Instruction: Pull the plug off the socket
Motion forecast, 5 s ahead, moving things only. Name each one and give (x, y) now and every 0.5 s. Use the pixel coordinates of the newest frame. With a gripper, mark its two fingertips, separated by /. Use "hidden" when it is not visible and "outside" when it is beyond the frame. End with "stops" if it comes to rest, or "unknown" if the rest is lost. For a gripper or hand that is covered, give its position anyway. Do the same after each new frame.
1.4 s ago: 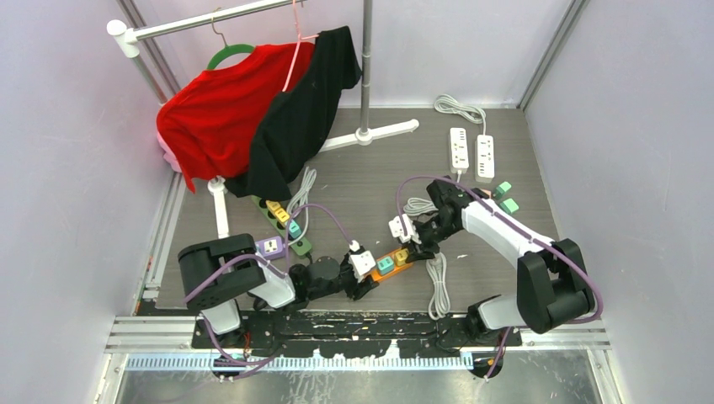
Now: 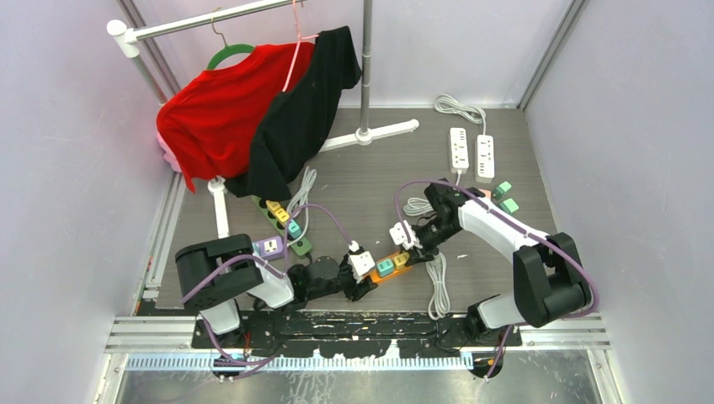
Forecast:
yellow plug: (400, 260) (402, 260) (402, 260) (402, 259) (403, 259) (405, 255) (406, 247) (430, 222) (455, 196) (468, 191) (470, 198)
robot's right gripper: (405, 266)/(400, 256) (408, 264)/(404, 254) (406, 264)/(402, 255) (410, 261)/(406, 252) (407, 263)/(403, 253) (409, 258)/(406, 249) (409, 253)/(408, 243) (419, 226)/(421, 219) (457, 189)/(465, 188) (467, 191)/(476, 194) (466, 188)/(481, 193)

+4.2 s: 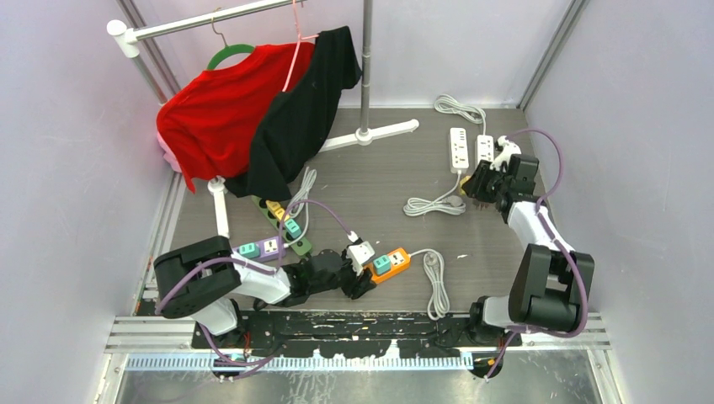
teal plug: (382, 264) (382, 264) (382, 264) (383, 264) (390, 264) (395, 266) stops
robot's left gripper: (367, 270)/(375, 284) (367, 271)/(375, 284) (367, 271)/(375, 284) (369, 271)/(377, 284) (377, 269)/(385, 283) (379, 270)/(389, 285) (379, 271)/(389, 287) (373, 271)/(385, 292) (376, 272)/(384, 287) stops
robot's right gripper: (464, 186)/(473, 188) (467, 192)/(477, 195) (468, 187)/(484, 191) (433, 203)/(442, 192) (410, 267)/(402, 241) (401, 277)/(391, 255) (398, 276)/(391, 261) (397, 273)/(392, 264) (399, 275)/(394, 266) stops

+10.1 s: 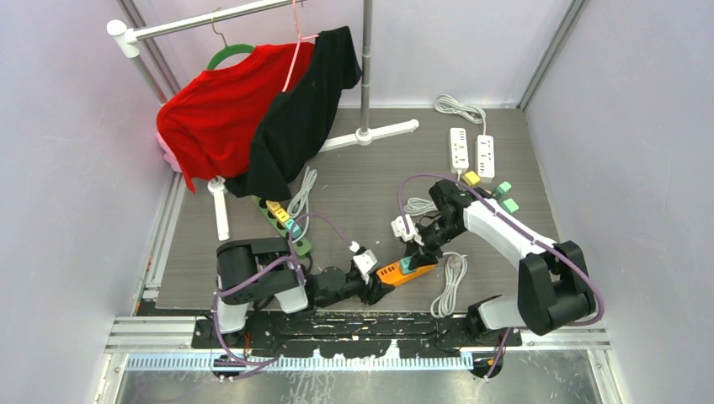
teal plug: (407, 263) (407, 262) (407, 261) (407, 260) (407, 260) (407, 261) (408, 263) (409, 265) (410, 266) (410, 261) (414, 249)
robot's left gripper: (384, 271)/(393, 285) (385, 274)/(394, 287) (382, 270)/(392, 282) (381, 271)/(391, 283) (383, 267)/(393, 279) (381, 269)/(392, 282) (371, 266)/(385, 285) (379, 263)/(391, 291) (391, 258)/(403, 283) (398, 263)/(405, 278) (390, 264)/(398, 278)

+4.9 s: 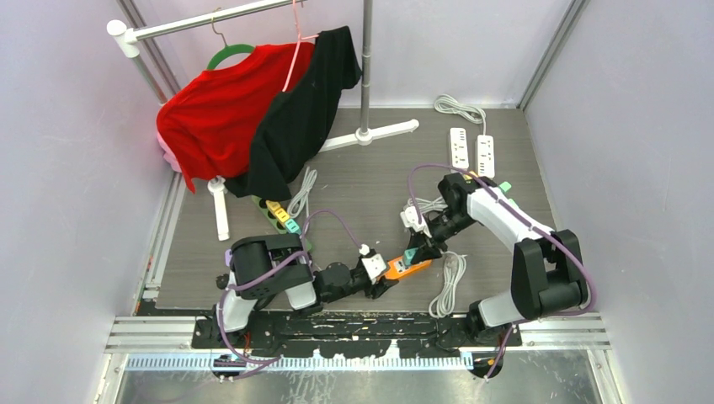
orange power strip: (407, 266) (407, 263) (408, 263) (407, 263) (405, 264) (402, 249) (403, 207) (398, 179) (386, 175) stops
teal plug: (409, 257) (426, 226) (467, 205) (480, 210) (476, 235) stops
white power strip: (459, 150) (459, 150) (459, 150) (459, 150) (459, 150) (459, 150) (459, 148) (462, 143) (465, 135) stops
robot's left gripper: (390, 264)/(398, 278) (391, 265)/(399, 279) (391, 266)/(400, 279) (390, 267)/(399, 280) (387, 267)/(396, 280) (381, 250)/(391, 264) (384, 198)/(394, 211) (385, 176)/(396, 185) (372, 174)/(390, 183) (363, 179)/(383, 190) (315, 230)/(339, 242)
robot's right gripper: (411, 263)/(406, 254) (424, 230)/(425, 222) (476, 195)/(485, 196) (474, 198)/(488, 201) (468, 193)/(484, 192) (451, 185)/(464, 180) (455, 190)/(469, 187) stops

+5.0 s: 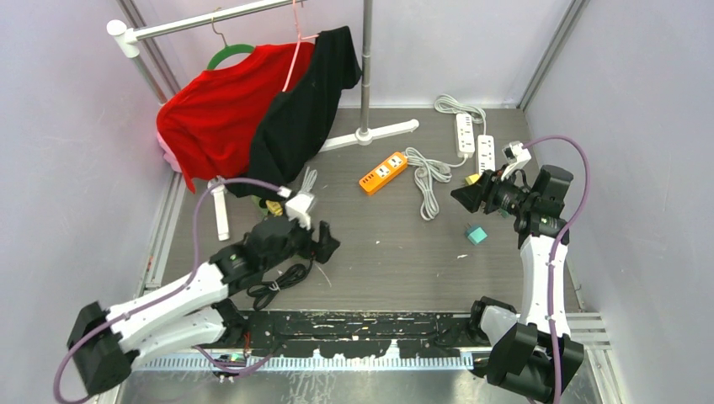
purple power strip: hidden hidden (255, 251) (255, 251) (255, 251) (257, 250) (260, 249) (262, 248) (286, 246) (306, 252) (316, 257)
teal plug: hidden hidden (249, 250) (249, 250) (249, 250) (248, 250) (248, 250) (248, 250) (269, 247) (288, 251) hidden
robot's left gripper: (316, 229)/(340, 241) (294, 241)/(318, 249) (315, 212)/(330, 219) (311, 218)/(318, 223) (307, 222)/(315, 227) (307, 225)/(314, 229) (310, 227)/(311, 227) (301, 212)/(301, 212) (296, 211)/(297, 212) (318, 208)/(319, 209) (360, 212)/(360, 213)

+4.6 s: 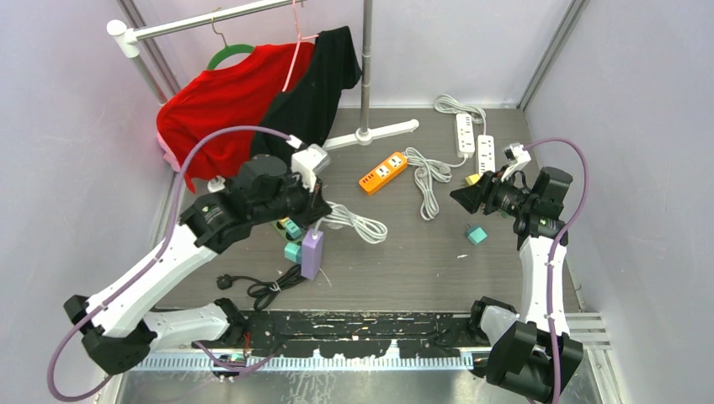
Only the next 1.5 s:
purple power strip: (311, 254) (317, 258) (323, 261) (330, 265)
robot's left gripper: (331, 208)/(331, 209) (377, 218)/(378, 218) (417, 241)/(418, 242) (402, 243)/(407, 249)

